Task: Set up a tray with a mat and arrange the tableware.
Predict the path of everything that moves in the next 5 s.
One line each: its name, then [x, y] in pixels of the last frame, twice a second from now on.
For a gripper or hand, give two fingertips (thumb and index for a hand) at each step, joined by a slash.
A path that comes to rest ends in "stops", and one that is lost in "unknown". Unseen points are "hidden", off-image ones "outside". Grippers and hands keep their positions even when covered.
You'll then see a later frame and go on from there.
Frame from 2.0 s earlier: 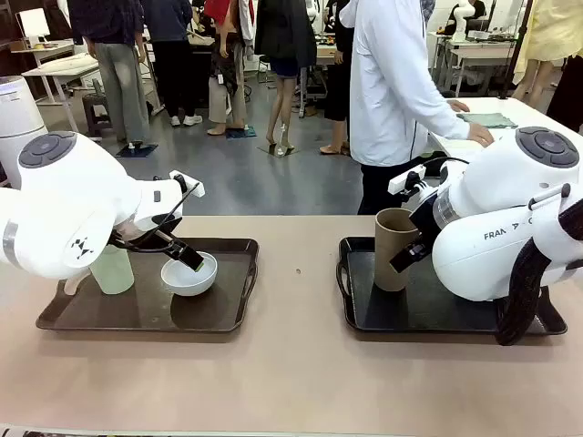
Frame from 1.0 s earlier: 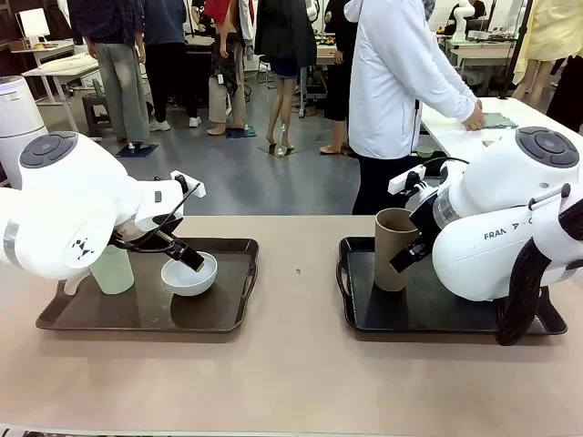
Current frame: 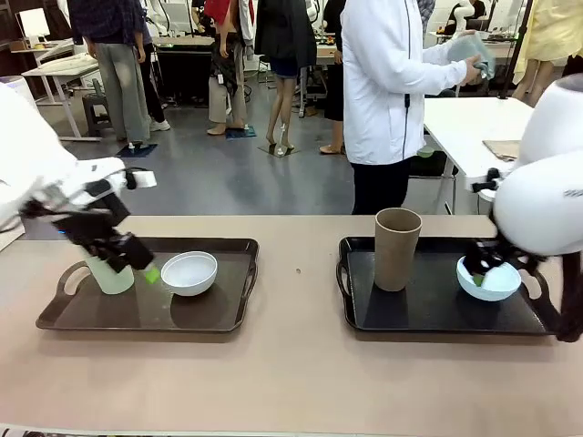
teal cloth mat: [472, 57] [465, 54] [418, 69] [392, 90] [398, 103] [442, 129] [459, 139] [468, 144] [460, 144] [432, 140] [414, 141]
hand on the left: [480, 57]/[479, 72] [449, 51]/[444, 62] [399, 60]/[391, 72] [371, 78]/[363, 88] [377, 87]/[367, 98] [419, 110]/[407, 121] [434, 120]/[421, 130] [441, 125]/[427, 135] [429, 131]/[416, 139] [399, 128]/[388, 138] [412, 103]/[402, 114]
hand on the right: [470, 34]/[478, 36] [470, 31]/[477, 30] [434, 50]/[442, 60] [408, 68]/[419, 79] [414, 81]/[427, 92] [464, 103]/[478, 113] [484, 112]/[499, 122] [496, 117]/[509, 127] [487, 115]/[502, 125] [457, 112]/[471, 122] [445, 141]/[451, 149]
robot's left gripper: [152, 280]/[122, 271] [99, 299]/[66, 293] [107, 234]/[95, 245] [86, 184]/[123, 209] [88, 185]/[123, 210] [86, 195]/[117, 239] [80, 198]/[106, 243] stops
robot's right gripper: [529, 275]/[479, 284] [575, 309]/[515, 315] [543, 288]/[509, 272] [555, 280]/[579, 230] [553, 276]/[575, 224] [555, 262]/[581, 217] [552, 263]/[577, 219] stops

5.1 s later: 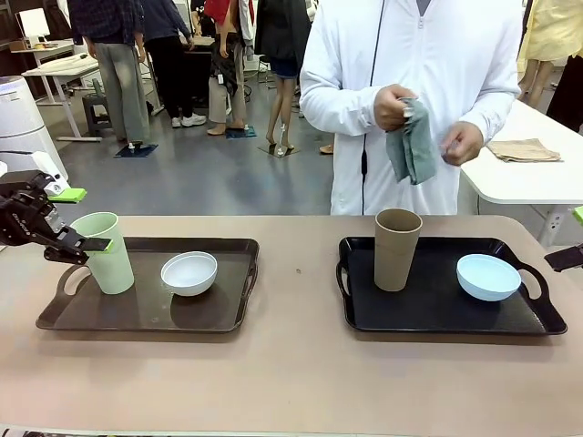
teal cloth mat: [411, 142] [425, 153] [428, 158] [425, 157] [424, 149] [416, 140] [406, 134] [405, 129] [407, 138] [411, 142] [416, 144]
hand on the left: [416, 96]/[407, 108] [433, 111]/[439, 124] [436, 111]/[439, 133] [428, 117]/[431, 136] [397, 113]/[405, 126] [345, 93]/[351, 107] [369, 52]/[374, 59] [429, 31]/[433, 36] [450, 38]/[452, 44] [438, 46]/[440, 53] [417, 52]/[419, 61]
hand on the right: [444, 148]/[447, 157] [444, 117]/[450, 128] [441, 118]/[449, 130] [437, 120]/[445, 131] [455, 113]/[461, 126] [492, 121]/[487, 132] [488, 141]/[480, 153] [449, 96]/[442, 107] [433, 55]/[424, 67] [434, 59]/[431, 70] [437, 61]/[444, 71]
robot's left gripper: [83, 200]/[110, 245] [177, 231]/[181, 250] [298, 262]/[286, 235] [281, 254]/[270, 235] [343, 207]/[326, 184] [360, 251]/[354, 223] [359, 259]/[354, 234] [367, 256]/[367, 231] [390, 265]/[386, 240] [397, 265]/[393, 240] [398, 267]/[395, 241]
robot's right gripper: [551, 264]/[576, 220] [556, 245]/[542, 211] outside/[541, 246] outside/[547, 232] [558, 229]/[507, 228] [564, 225]/[512, 227] [559, 237]/[509, 239] [546, 252]/[500, 254] [534, 260]/[490, 260] [528, 267]/[486, 267] [529, 275]/[488, 274]

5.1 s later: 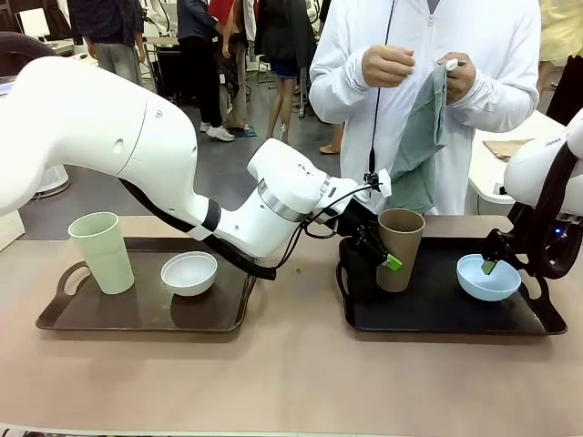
tall brown cup: [399, 249] [401, 248] [402, 248] [403, 239] [407, 221] [418, 188] [418, 185] stops
light blue bowl: [488, 277] [488, 277] [486, 274] [484, 266] [486, 247] [499, 214] [504, 211] stops
teal cloth mat: [416, 145] [410, 141] [411, 142] [414, 139] [414, 131] [418, 135] [435, 190] [451, 268] [454, 299] stops
hand on the left: [413, 54]/[414, 63] [422, 69]/[426, 77] [423, 70]/[428, 77] [391, 60]/[398, 66] [350, 47]/[358, 53] [324, 76]/[332, 84] [331, 173]/[335, 185] [350, 281]/[355, 293] [361, 303]/[355, 327] [347, 223]/[340, 239] [356, 188]/[354, 200]
hand on the right: [438, 61]/[446, 71] [428, 66]/[435, 77] [431, 72]/[434, 80] [460, 63]/[459, 76] [495, 49]/[490, 65] [521, 70]/[518, 82] [543, 164]/[543, 174] [569, 286]/[575, 297] [577, 320]/[581, 337] [554, 238]/[551, 255] [486, 162]/[480, 169]
robot's left gripper: [399, 267]/[395, 241] [402, 258]/[401, 253] [405, 257]/[404, 255] [403, 263]/[399, 241] [408, 242]/[402, 220] [422, 196]/[412, 167] [420, 207]/[411, 180] stops
robot's right gripper: [527, 274]/[486, 273] [506, 277]/[500, 277] [508, 278]/[500, 278] [505, 275]/[503, 275] [506, 253]/[503, 252] [531, 205]/[529, 205] [528, 212]/[525, 212] stops

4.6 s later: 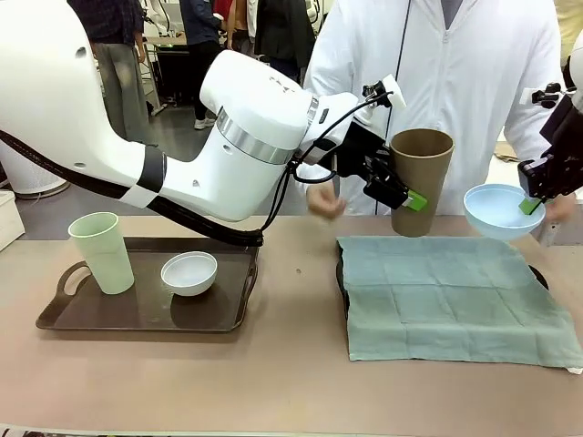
tall brown cup: [420, 182] [420, 182] [420, 182] [420, 182] [416, 206] [410, 235] [407, 254] [405, 257] [403, 259] stops
light blue bowl: [504, 211] [504, 211] [504, 211] [504, 215] [496, 234] [485, 257] [477, 273] [478, 279] stops
beige cloth mat: [521, 150] [521, 150] [521, 150] [521, 150] [521, 150] [521, 150] [521, 150] [521, 150] [530, 143] [533, 127] [516, 106]
hand on the left: [343, 203]/[336, 216] [359, 185]/[358, 196] [343, 208]/[335, 218] [338, 210]/[331, 223] [384, 193]/[381, 203] [444, 171]/[446, 178] [497, 152]/[500, 160] [522, 147]/[526, 157] [546, 133]/[552, 141] [555, 114]/[559, 122] [528, 104]/[531, 114]
hand on the right: [547, 217]/[544, 233] [471, 148]/[465, 153] [460, 155]/[453, 159] [449, 184]/[448, 192] [445, 167]/[448, 175] [442, 139]/[448, 146] [444, 129]/[449, 135] outside outside [477, 113]/[484, 117] [486, 90]/[497, 93]
robot's left gripper: [422, 204]/[413, 176] [422, 204]/[413, 176] [422, 204]/[413, 176] [422, 204]/[413, 176] [416, 238]/[409, 211] [409, 273]/[406, 246] [408, 274]/[406, 245] [404, 280]/[403, 250] [403, 280]/[402, 248] [397, 279]/[393, 249] [372, 268]/[361, 246]
robot's right gripper: [528, 211]/[526, 211] [528, 211]/[526, 211] [528, 211]/[526, 211] [528, 212]/[526, 212] [518, 258]/[516, 259] [500, 270]/[498, 270] [496, 271]/[494, 271] [497, 276]/[493, 277] [504, 279]/[488, 280] [517, 267]/[485, 269] [543, 258]/[509, 261]

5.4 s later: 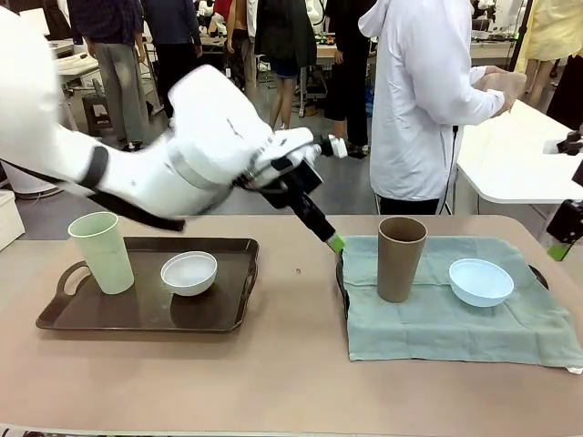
beige cloth mat: [503, 89] [482, 78] [396, 76] [319, 71] [264, 79] [219, 91] [196, 102] [166, 112] [164, 118] [163, 125] [157, 129]
hand on the left: [507, 96]/[508, 107] [468, 76]/[470, 86] [389, 67]/[389, 79] [318, 61]/[318, 70] [268, 66]/[267, 74] [225, 74]/[222, 82] [191, 86]/[187, 94] [149, 95]/[145, 105] [142, 103]/[144, 113] [134, 111]/[142, 121] [126, 109]/[123, 122]
hand on the right: [493, 71]/[507, 74] [487, 66]/[488, 76] [405, 58]/[397, 66] [328, 57]/[321, 64] [278, 66]/[274, 75] [238, 77]/[238, 88] [218, 90]/[222, 101] [190, 97]/[195, 108] [182, 99]/[186, 110] [173, 101]/[178, 112] [175, 107]/[179, 118]
robot's left gripper: [339, 248]/[324, 228] [314, 213]/[286, 198] [318, 226]/[294, 210] [319, 225]/[294, 209] [304, 178]/[282, 179] [148, 146]/[147, 177] [97, 168]/[99, 210] [101, 166]/[104, 211] [92, 157]/[98, 212] [100, 153]/[104, 209] [99, 154]/[103, 210]
robot's right gripper: outside/[556, 257] outside/[571, 228] outside/[572, 236] outside/[572, 236] outside/[566, 239] [572, 230]/[541, 219] [553, 198]/[554, 149] [561, 204]/[563, 153] [574, 214]/outside [570, 210]/outside [571, 210]/outside

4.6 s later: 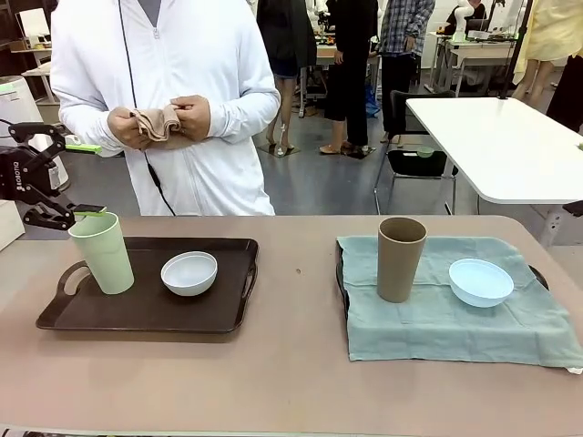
beige cloth mat: [162, 127] [156, 130] [153, 137] [155, 147] [156, 152] [140, 147] [138, 139] [150, 133] [162, 132] [160, 126] [159, 136]
hand on the left: [133, 113]/[142, 123] [125, 108]/[118, 122] [135, 101]/[123, 112] [141, 93]/[135, 105] [143, 99]/[138, 109] [107, 99]/[100, 107] [66, 89]/[61, 97] [38, 77]/[36, 86] [123, 38]/[123, 45] [152, 40]/[158, 46] [153, 52]/[155, 60]
hand on the right: [171, 101]/[176, 113] [176, 108]/[179, 119] [181, 144]/[180, 156] [151, 107]/[157, 130] [143, 102]/[144, 121] [166, 106]/[159, 117] [197, 108]/[188, 117] [224, 115]/[216, 125] [220, 148]/[220, 160] [177, 66]/[159, 79] [167, 64]/[157, 76]
robot's left gripper: [99, 154]/[104, 209] [99, 154]/[103, 210] [99, 154]/[103, 210] [99, 154]/[103, 210] [99, 154]/[103, 208] [43, 137]/[43, 169] outside outside [25, 135]/[33, 123] [29, 150]/[44, 134] [36, 192]/[65, 170]
robot's right gripper: [570, 210]/outside [571, 210]/outside [571, 210]/outside [571, 210]/outside [563, 207]/[574, 149] [457, 113]/[434, 42] [339, 130]/[294, 90] [338, 126]/[293, 87] [277, 177]/[226, 159] [258, 177]/[209, 160] [253, 220]/[208, 217]

